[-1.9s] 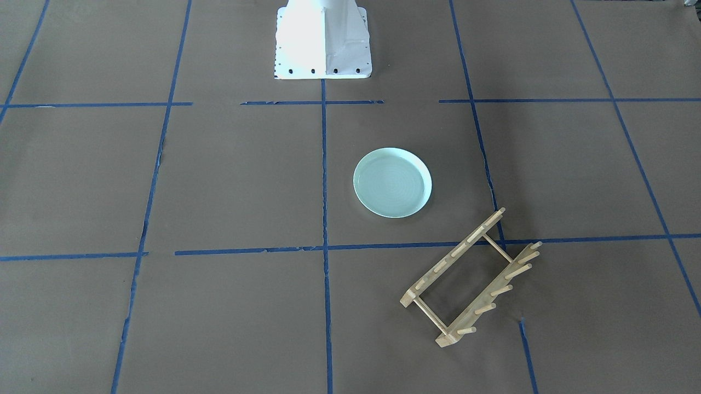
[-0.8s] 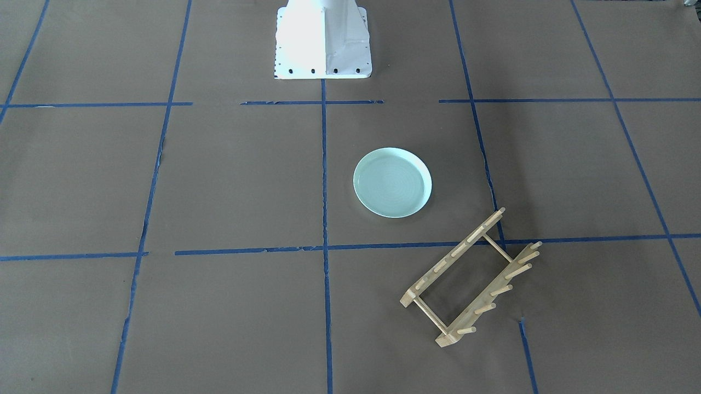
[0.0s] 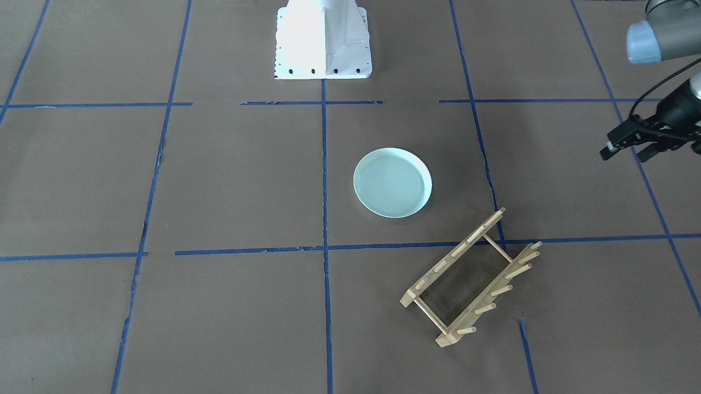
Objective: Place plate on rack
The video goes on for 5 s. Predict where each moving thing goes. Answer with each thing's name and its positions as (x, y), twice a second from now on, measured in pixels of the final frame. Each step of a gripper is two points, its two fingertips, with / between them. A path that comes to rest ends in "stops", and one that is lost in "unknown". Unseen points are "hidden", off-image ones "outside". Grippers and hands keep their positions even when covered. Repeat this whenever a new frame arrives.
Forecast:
light green plate: (392, 183) (392, 183) (392, 183) (392, 183) (392, 183) (392, 183) (394, 183) (400, 190) (427, 210) (463, 234) (500, 258)
robot's left gripper: (640, 160)/(604, 157) (506, 175)/(470, 179) (438, 181)/(402, 192) (396, 198)/(361, 209) (386, 204)/(351, 213) (385, 205)/(355, 212) (382, 206)/(359, 212) (369, 204)/(368, 205) (368, 192)/(367, 192) (405, 191)/(404, 191) (493, 232)/(493, 232)

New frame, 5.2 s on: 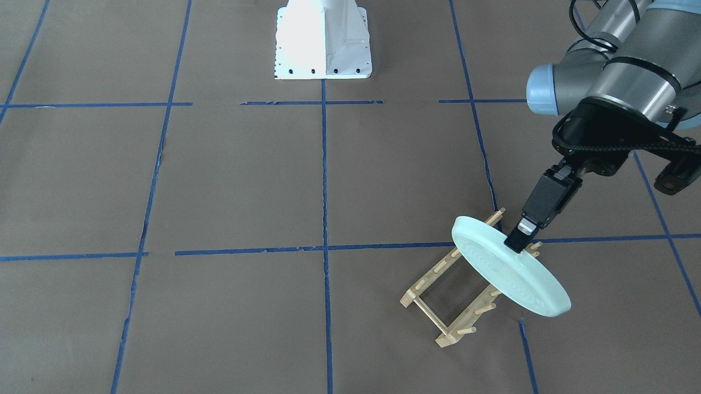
light green plate: (512, 266) (500, 276) (488, 285) (480, 290) (471, 293) (462, 295) stops
robot's left gripper: (511, 248)/(511, 248) (518, 271)/(518, 271) (492, 270)/(492, 270) (475, 274)/(474, 273) (471, 279)/(471, 279) (466, 278)/(465, 278) (498, 275)/(485, 277) (657, 251)/(627, 253) outside outside outside

